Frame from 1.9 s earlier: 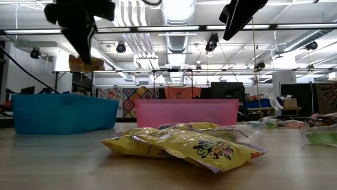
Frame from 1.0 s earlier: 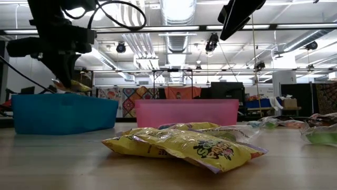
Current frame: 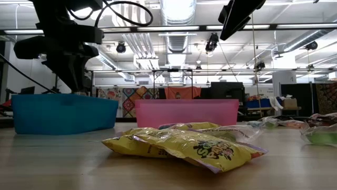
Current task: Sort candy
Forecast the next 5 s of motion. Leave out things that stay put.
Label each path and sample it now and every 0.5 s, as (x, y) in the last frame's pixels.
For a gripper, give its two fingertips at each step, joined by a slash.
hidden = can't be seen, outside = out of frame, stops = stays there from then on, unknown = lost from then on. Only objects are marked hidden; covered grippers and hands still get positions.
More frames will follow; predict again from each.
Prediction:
teal candy in clear wrapper: hidden hidden hidden hidden hidden hidden hidden hidden (190, 64) (191, 62) (204, 88)
robot's left gripper: (81, 89)/(76, 90) (91, 69)/(86, 67) (88, 48)/(84, 46) (124, 15)/(121, 13) (126, 22)/(123, 20) (125, 24)/(123, 22) (125, 25)/(122, 22) stops
robot's right gripper: (227, 32)/(223, 39) (229, 33)/(226, 41) (242, 57)/(234, 63) (230, 78)/(224, 80) (221, 108)/(216, 106) (212, 124)/(208, 120) (212, 136)/(211, 134) (210, 117)/(210, 117) (198, 58)/(198, 58) (198, 65)/(198, 65) (208, 89)/(208, 89)

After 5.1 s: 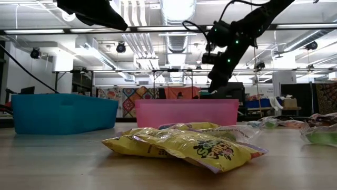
yellow candy bag: hidden hidden hidden hidden hidden hidden hidden hidden hidden (82, 70) (80, 82)
robot's left gripper: (125, 27)/(123, 25) (125, 27)/(123, 25) (113, 34)/(111, 30) outside outside outside outside outside outside (76, 61)/(76, 61) (78, 80)/(78, 80)
robot's right gripper: (209, 92)/(209, 92) (207, 92)/(208, 91) (207, 72)/(209, 72) (210, 47)/(210, 49) (208, 52)/(209, 53) (208, 50)/(208, 52) (208, 50)/(208, 52) (208, 50)/(208, 52) (208, 49)/(208, 51) (209, 50)/(209, 52) (230, 65)/(231, 67)

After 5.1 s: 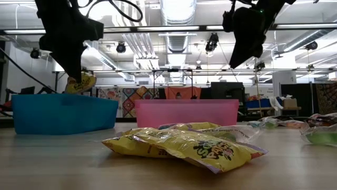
brown candy packet: (323, 120) (323, 120) (323, 120) (323, 120) (323, 120) (318, 116) (310, 109) (284, 90) (229, 61) hidden hidden
robot's left gripper: (78, 82)/(78, 82) (75, 87)/(78, 88) (78, 81)/(79, 82) (101, 37)/(98, 34) (100, 42)/(97, 39) (97, 49)/(94, 47) (94, 55)/(92, 53) stops
robot's right gripper: (230, 65)/(231, 67) (233, 66)/(234, 69) (262, 77)/(264, 78) (295, 85)/(300, 85) (324, 105)/(331, 103) (323, 122)/(330, 119) (312, 117)/(312, 117) (280, 88)/(280, 88) (226, 56)/(226, 56) (198, 65)/(198, 65) (200, 83)/(200, 83)

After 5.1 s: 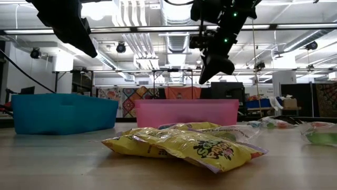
teal candy in clear wrapper: (172, 128) (172, 128) (172, 128) (172, 128) (172, 128) (172, 128) (172, 128) (172, 128) (173, 126) (179, 99) (184, 68)
robot's left gripper: (95, 55)/(93, 52) (110, 46)/(109, 43) (137, 45)/(136, 43) (160, 69)/(161, 68) (163, 96)/(165, 97) (163, 112)/(166, 114) (161, 119)/(167, 125) (162, 124)/(167, 129) (161, 128)/(162, 129) (167, 106)/(167, 106) (172, 64)/(172, 64)
robot's right gripper: (201, 83)/(201, 83) (202, 58)/(202, 58) (216, 34)/(216, 34) (227, 37)/(227, 37) (227, 37)/(227, 37) (228, 40)/(228, 40) (228, 40)/(228, 40) (228, 41)/(228, 41) (228, 41)/(228, 41) (224, 42)/(224, 42) (203, 37)/(202, 38)

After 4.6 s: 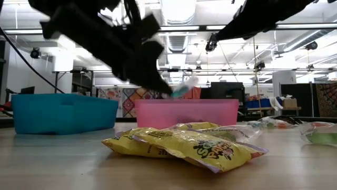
teal candy in clear wrapper: (181, 90) (186, 61) (184, 60) (184, 61) (185, 60) (197, 83) hidden hidden hidden hidden hidden
robot's left gripper: (169, 91)/(170, 91) (173, 64)/(173, 64) (174, 61)/(174, 61) (173, 57)/(174, 57) (149, 40)/(151, 38) (140, 35)/(142, 33) (141, 39)/(143, 37) (141, 39)/(143, 36) (121, 33)/(117, 26) (18, 37)/(1, 16) outside
robot's right gripper: (216, 37)/(216, 37) (199, 39)/(197, 41) (195, 50)/(194, 51) (193, 49)/(193, 49) (190, 48)/(190, 48) (205, 76)/(205, 76) (205, 92)/(205, 92) (202, 88)/(206, 90) (202, 63)/(204, 67) (215, 39)/(215, 45) (221, 33)/(220, 41)

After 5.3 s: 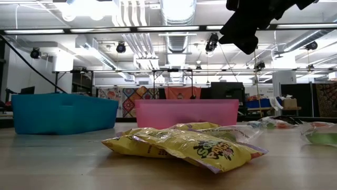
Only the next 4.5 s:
yellow candy bag: hidden hidden hidden hidden hidden (66, 53) (74, 74) hidden hidden hidden
robot's left gripper: outside outside outside outside outside (26, 29)/(26, 29) (62, 82)/(62, 82) (65, 96)/(65, 96) (70, 90)/(67, 92) (104, 41)/(100, 40)
robot's right gripper: (221, 33)/(220, 41) (221, 34)/(220, 41) (223, 37)/(222, 44) (223, 37)/(222, 44) (225, 39)/(224, 46) (225, 39)/(223, 46) (224, 39)/(223, 46) (223, 40)/(223, 47) (223, 40)/(223, 47) (246, 74)/(248, 79)

